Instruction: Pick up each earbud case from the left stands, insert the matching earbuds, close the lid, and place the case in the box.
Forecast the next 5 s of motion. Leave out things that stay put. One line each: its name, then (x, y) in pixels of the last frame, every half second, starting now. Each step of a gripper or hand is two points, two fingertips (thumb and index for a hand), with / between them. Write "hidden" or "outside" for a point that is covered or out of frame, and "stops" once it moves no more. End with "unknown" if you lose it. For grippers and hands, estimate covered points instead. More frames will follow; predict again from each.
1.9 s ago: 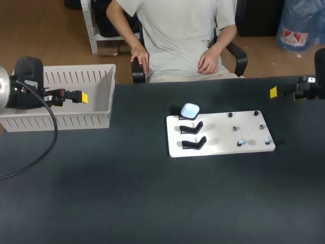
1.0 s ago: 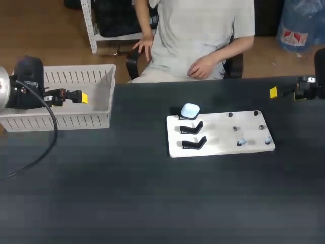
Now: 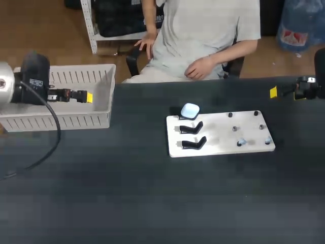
hand on the left: (152, 53)/(149, 59) (151, 56)/(148, 62) (149, 60)/(148, 65) (149, 63)/(148, 69) (152, 70)/(150, 76) (153, 70)/(149, 75) (161, 74)/(156, 78) (168, 77)/(162, 81) (173, 79)/(167, 84) (168, 77)/(163, 82) (166, 76)/(161, 81)
hand on the right: (186, 71)/(185, 75) (190, 70)/(189, 75) (192, 68)/(191, 73) (192, 66)/(193, 72) (221, 70)/(219, 78) (230, 71)/(225, 77) (231, 65)/(229, 71) (233, 60)/(232, 65) (234, 56)/(235, 61) (233, 59)/(234, 64) (233, 61)/(233, 66)
robot's left gripper: (68, 98)/(90, 99) (86, 89)/(104, 101) (114, 93)/(123, 112) (142, 93)/(145, 114) (164, 99)/(166, 118) (176, 105)/(177, 114) (182, 107)/(182, 115) (184, 107)/(184, 115) (187, 110)/(187, 117) (188, 110)/(188, 116) (189, 109)/(189, 116)

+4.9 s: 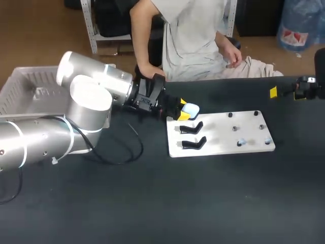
light blue earbud case: (190, 111) (190, 111) (189, 110) (186, 107) (183, 103) (180, 100) (180, 100) (187, 103) (191, 108) (192, 112) (192, 114)
hand on the left: (166, 76)/(160, 81) (167, 76)/(161, 82) (168, 78)/(163, 83) (165, 76)/(162, 82) (162, 75)/(162, 81) (159, 74)/(161, 80) (150, 64)/(149, 71) (145, 69)/(135, 73) (152, 76)/(149, 82) (156, 78)/(153, 84) (157, 79)/(155, 84)
hand on the right: (233, 61)/(233, 67) (234, 60)/(234, 66) (233, 60)/(233, 66) (231, 62)/(231, 68) (230, 64)/(229, 70) (229, 66)/(227, 73) (214, 75)/(218, 80) (210, 78)/(211, 81) (230, 77)/(234, 82) (239, 78)/(243, 83) (244, 78)/(249, 84)
robot's left gripper: (189, 108)/(189, 116) (189, 110)/(189, 116) (189, 109)/(189, 114) (185, 95)/(184, 100) (184, 98)/(183, 104) (181, 99)/(181, 105) (181, 99)/(181, 105) (187, 101)/(187, 108) (192, 107)/(191, 114) (192, 111)/(192, 118) (193, 114)/(193, 120)
robot's right gripper: (273, 95)/(295, 97) (273, 95)/(295, 97) (273, 95)/(295, 97) (273, 95)/(295, 97) (273, 95)/(295, 97) (273, 95)/(295, 97) (273, 95)/(295, 97) (267, 99)/(288, 99) (248, 114)/(269, 110) (232, 121)/(254, 116) (225, 124)/(247, 119)

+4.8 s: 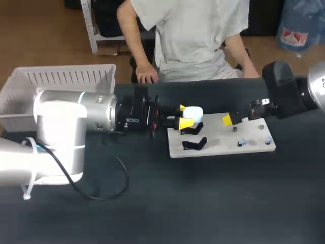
hand on the left: (157, 79)/(155, 84) outside outside outside outside outside outside outside (143, 75)/(137, 82) (147, 77)/(141, 83) (155, 79)/(150, 84)
robot's right gripper: (227, 123)/(249, 118) (220, 126)/(242, 120) (204, 124)/(226, 119) (196, 122)/(218, 117) (197, 120)/(218, 116) (198, 115)/(220, 112) (207, 103)/(229, 97) (245, 123)/(272, 116) (263, 145)/(292, 133) (267, 143)/(281, 137) (267, 144)/(279, 139)

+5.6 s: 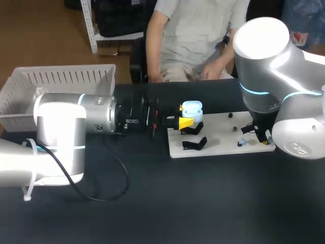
light blue earbud: (270, 140) (270, 139) (270, 138) (257, 126) (215, 111) (191, 107) (195, 105) (202, 106) (199, 105) (195, 103) (194, 104)
hand on the left: (164, 81)/(159, 86) outside outside outside outside outside outside outside outside (143, 78)/(136, 83) (146, 79)/(139, 84)
robot's right gripper: (268, 142)/(276, 139) (269, 142)/(274, 140) (268, 139)/(273, 137) (256, 128)/(262, 126) (211, 111)/(217, 108) (190, 111)/(197, 108) (193, 107)/(199, 105) (204, 109)/(210, 108) (200, 107)/(206, 106) (197, 105)/(203, 105) (195, 106)/(201, 106)

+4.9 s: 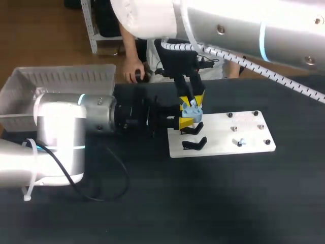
light blue earbud: (193, 104) (196, 105) (196, 106) (196, 108) (197, 109) stops
hand on the left: (142, 79)/(136, 83) (161, 81)/(154, 86) outside outside outside outside outside outside outside outside outside
robot's right gripper: (195, 106)/(201, 105) (197, 107)/(203, 107) (197, 109)/(202, 109) (198, 109)/(203, 109) (198, 111)/(204, 110) (192, 111)/(209, 110) (193, 102)/(214, 103) (210, 108)/(237, 109) (223, 114)/(252, 117) (226, 114)/(253, 120) (236, 125)/(259, 128)

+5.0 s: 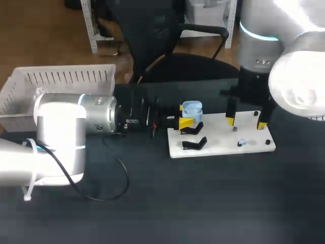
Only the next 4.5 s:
light blue earbud: (242, 142) (242, 142) (242, 142) (242, 142) (242, 142) (242, 142) (243, 142) (244, 138) (247, 130) (248, 125)
robot's right gripper: (236, 125)/(259, 128) (240, 136)/(256, 138) (240, 144)/(254, 145) (240, 144)/(253, 145) (240, 144)/(251, 145) (241, 144)/(250, 145) (241, 145)/(248, 145) (241, 143)/(247, 144) (242, 137)/(248, 137) (248, 122)/(254, 122)

